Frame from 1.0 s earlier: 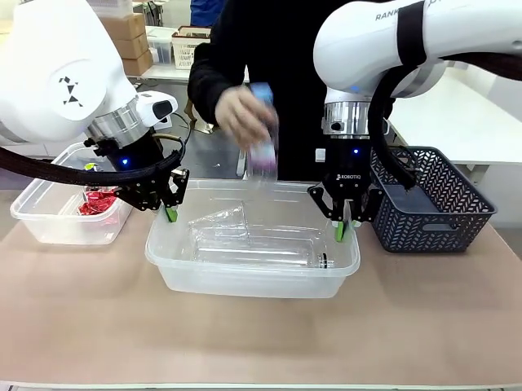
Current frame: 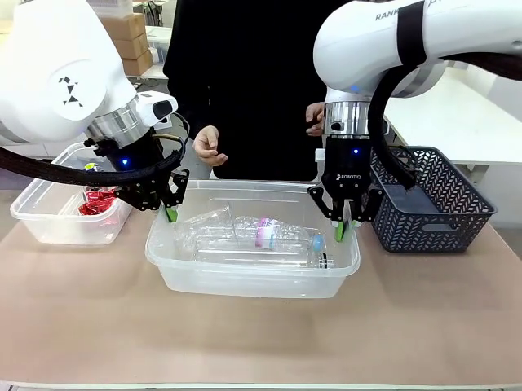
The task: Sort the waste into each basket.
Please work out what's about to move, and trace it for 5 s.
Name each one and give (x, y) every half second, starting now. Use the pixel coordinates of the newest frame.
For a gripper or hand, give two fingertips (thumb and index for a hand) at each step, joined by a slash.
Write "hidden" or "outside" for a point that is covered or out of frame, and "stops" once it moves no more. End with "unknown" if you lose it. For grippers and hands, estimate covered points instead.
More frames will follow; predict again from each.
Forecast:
clear plastic bin: (253, 239) (248, 223) (244, 206) (239, 198) (237, 196) (240, 194) (243, 194) (245, 195) (245, 196) (248, 195) (226, 191)
plastic bottle with blue cap and pink label: (276, 234) (272, 219) (269, 205) (263, 196) (261, 193) (263, 191) (265, 191) (267, 193) (267, 194) (269, 193) (246, 192)
clear unlabelled bottle: (260, 250) (255, 234) (251, 218) (246, 209) (244, 206) (246, 205) (249, 205) (251, 206) (251, 207) (254, 206) (222, 200)
clear plastic wrapper: (206, 229) (205, 212) (204, 196) (201, 187) (200, 184) (202, 183) (204, 183) (207, 185) (208, 186) (211, 185) (203, 179)
hand on the left: (214, 147)/(228, 157) (201, 139)/(220, 161) (189, 132)/(212, 165) (186, 137)/(206, 169) (189, 145)/(204, 172) (192, 144)/(206, 170) (197, 145)/(209, 170) (200, 148)/(212, 171) (202, 149)/(213, 173) (204, 150)/(216, 173) (207, 144)/(216, 164)
hand on the right: (308, 120)/(307, 132) (303, 123)/(297, 150) (297, 127)/(287, 169) (288, 141)/(279, 180) (282, 153)/(277, 183) (283, 151)/(279, 181) (285, 151)/(280, 181) (288, 153)/(281, 182) (289, 154)/(281, 183) (290, 153)/(278, 182) (268, 165)/(265, 189)
robot's left gripper: (175, 219)/(172, 220) (175, 219)/(172, 220) (176, 201)/(172, 202) (180, 177)/(177, 177) (176, 178)/(173, 179) (184, 176)/(165, 179) (189, 168)/(167, 171) (179, 161)/(141, 167) (179, 159)/(141, 166) (183, 149)/(146, 159) (84, 51)/(97, 103)
robot's right gripper: (343, 241)/(340, 241) (343, 241)/(340, 241) (335, 222)/(332, 222) (316, 199)/(314, 198) (315, 199)/(312, 199) (327, 196)/(302, 195) (335, 177)/(304, 159) (352, 179)/(317, 161) (353, 180)/(318, 162) (353, 181)/(318, 162) (455, 180)/(444, 128)

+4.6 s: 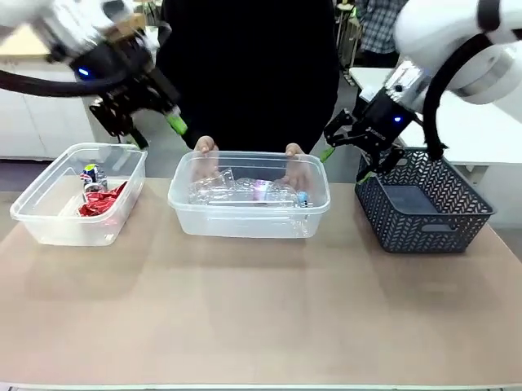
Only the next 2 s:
clear plastic bin: (249, 195) (221, 190) (199, 188) (186, 192) (173, 195)
plastic bottle with blue cap and pink label: (269, 193) (241, 192) (219, 193) (207, 198) (195, 204)
clear unlabelled bottle: (254, 205) (214, 199) (185, 196) (174, 199) (163, 202)
clear plastic wrapper: (211, 185) (201, 177) (190, 175) (181, 179) (172, 184)
hand on the left: (204, 150)/(217, 173) (208, 143)/(216, 161) (210, 138)/(215, 155) outside outside
hand on the right: (290, 153)/(277, 182) (262, 167)/(261, 191) (256, 176)/(263, 194) (286, 176)/(291, 189) (315, 177)/(318, 184)
robot's left gripper: (182, 132)/(148, 147) (53, 39)/(82, 99) (29, 55)/(66, 115) (26, 46)/(64, 108) (26, 47)/(64, 109)
robot's right gripper: (356, 181)/(323, 160) (481, 181)/(478, 124) (499, 171)/(511, 113) stops

